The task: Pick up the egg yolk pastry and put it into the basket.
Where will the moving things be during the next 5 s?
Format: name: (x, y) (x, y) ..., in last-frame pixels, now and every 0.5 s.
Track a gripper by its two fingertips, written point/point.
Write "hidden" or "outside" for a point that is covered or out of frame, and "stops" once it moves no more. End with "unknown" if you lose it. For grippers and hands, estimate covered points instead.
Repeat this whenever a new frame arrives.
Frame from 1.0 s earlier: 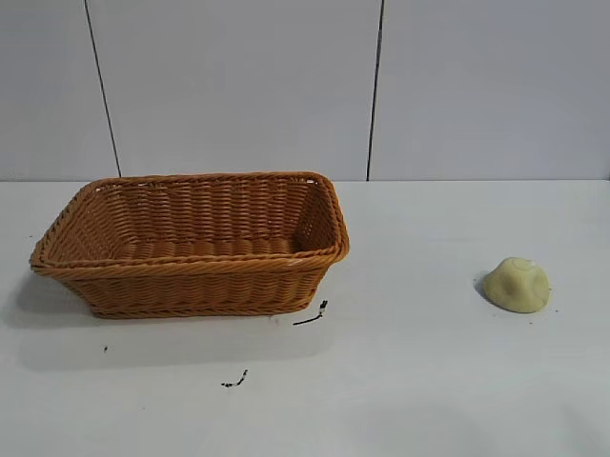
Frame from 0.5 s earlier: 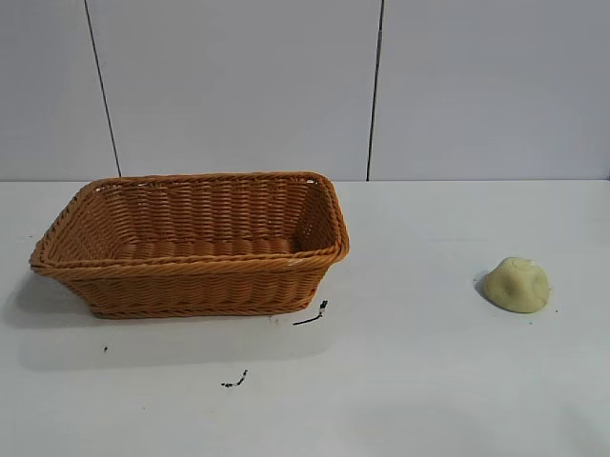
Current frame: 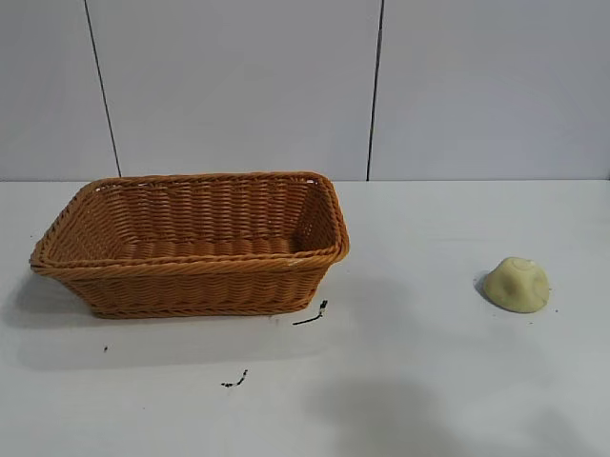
pale yellow egg yolk pastry: (517, 285) (517, 285) (517, 285) (517, 285) (517, 285) (517, 284) (518, 253) (521, 132) (441, 88) (320, 146) (224, 219)
black robot gripper: outside outside outside (479, 256)/(567, 247) (473, 291)/(553, 281) (482, 298)/(546, 288) (506, 265)/(535, 251) (508, 146)/(540, 129) (427, 100)/(460, 78) (309, 159)/(338, 137) (216, 233)/(239, 215)

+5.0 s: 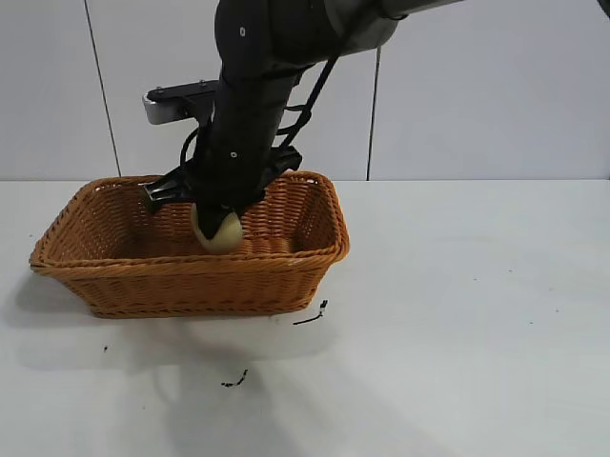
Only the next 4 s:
pale yellow egg yolk pastry: (216, 225) (213, 247) stops
black robot gripper: (209, 239)/(231, 221) (176, 240)/(249, 212) (216, 174)/(298, 154) (342, 122)/(417, 112) (427, 115)/(505, 112) (470, 81)/(558, 81) (510, 26)/(608, 27) outside outside

